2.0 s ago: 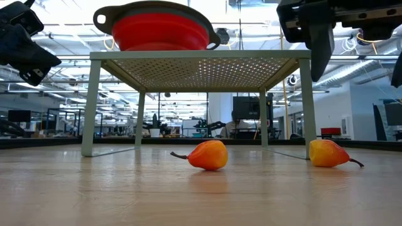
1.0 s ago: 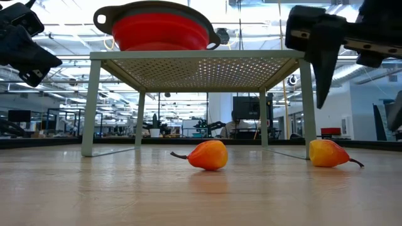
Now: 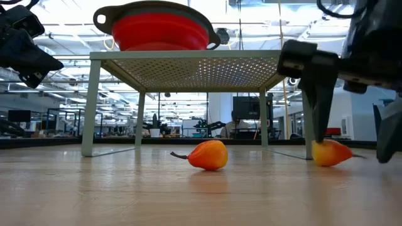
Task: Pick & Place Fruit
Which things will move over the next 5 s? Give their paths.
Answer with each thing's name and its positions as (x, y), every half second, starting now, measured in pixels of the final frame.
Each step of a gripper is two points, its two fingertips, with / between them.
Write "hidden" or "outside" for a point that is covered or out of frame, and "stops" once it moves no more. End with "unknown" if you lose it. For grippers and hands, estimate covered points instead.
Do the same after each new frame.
orange-red toy pear: (332, 153) (334, 153) (336, 153) (342, 153) (345, 153) stops
robot's left gripper: (61, 66)/(61, 65) (61, 66)/(61, 65) (61, 66)/(61, 65) (61, 66)/(61, 65) (61, 66)/(61, 65) (61, 66)/(61, 65) (61, 66)/(61, 65) (61, 66)/(60, 65) (59, 66)/(58, 65) (56, 66)/(55, 65) (52, 66)/(52, 65)
robot's right gripper: (377, 158)/(321, 140) (383, 159)/(323, 142) (370, 157)/(314, 140) (383, 160)/(325, 145) (383, 159)/(325, 144) outside/(336, 130) outside/(359, 117) outside outside (397, 96)/(374, 107) (363, 113)/(356, 124)

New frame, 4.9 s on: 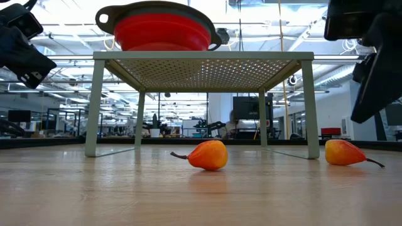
orange-red toy pear: (345, 153) (345, 153) (345, 153) (345, 153) (345, 153) (345, 153) (345, 153) (344, 153) (345, 138) (337, 54) hidden
robot's right gripper: (363, 108)/(355, 120) (359, 124)/(354, 133) (342, 124)/(339, 131) (339, 127)/(339, 133) (344, 131)/(344, 138) (345, 148)/(346, 152) (347, 151)/(348, 154) (344, 151)/(345, 153) (353, 146)/(352, 148) (345, 63)/(343, 69) outside

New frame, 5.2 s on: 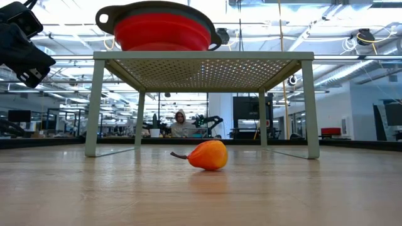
robot's left gripper: (52, 62)/(52, 61) (52, 62)/(52, 61) (53, 62)/(53, 61) (53, 62)/(53, 61) (59, 63)/(58, 62) (60, 62)/(59, 61) outside outside outside outside outside

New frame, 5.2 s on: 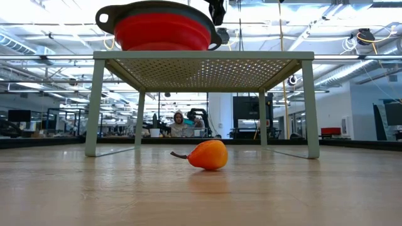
robot's left gripper: outside outside outside outside outside outside (172, 11)/(167, 17) outside outside outside (156, 6)/outside
robot's right gripper: outside outside outside outside outside outside outside/(184, 3) outside/(185, 3) outside outside outside

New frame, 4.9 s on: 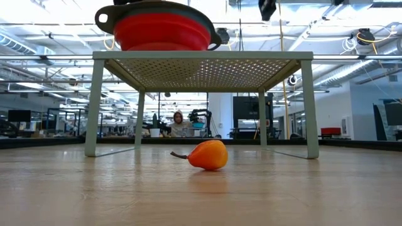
robot's left gripper: (156, 5)/outside (153, 23)/(155, 15) (155, 38)/(157, 32) (154, 48)/(156, 43) (153, 49)/(156, 43) (148, 31)/(152, 20) (137, 4)/outside (124, 0)/outside outside (100, 3)/(100, 3) (92, 10)/(92, 9)
robot's right gripper: outside outside outside outside outside outside outside outside outside outside (366, 9)/(366, 9)

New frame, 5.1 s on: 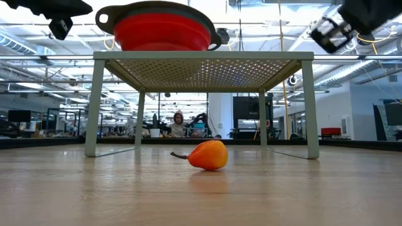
robot's right gripper: (373, 26)/(373, 26) (388, 79)/(388, 79) outside outside outside outside outside outside outside outside outside

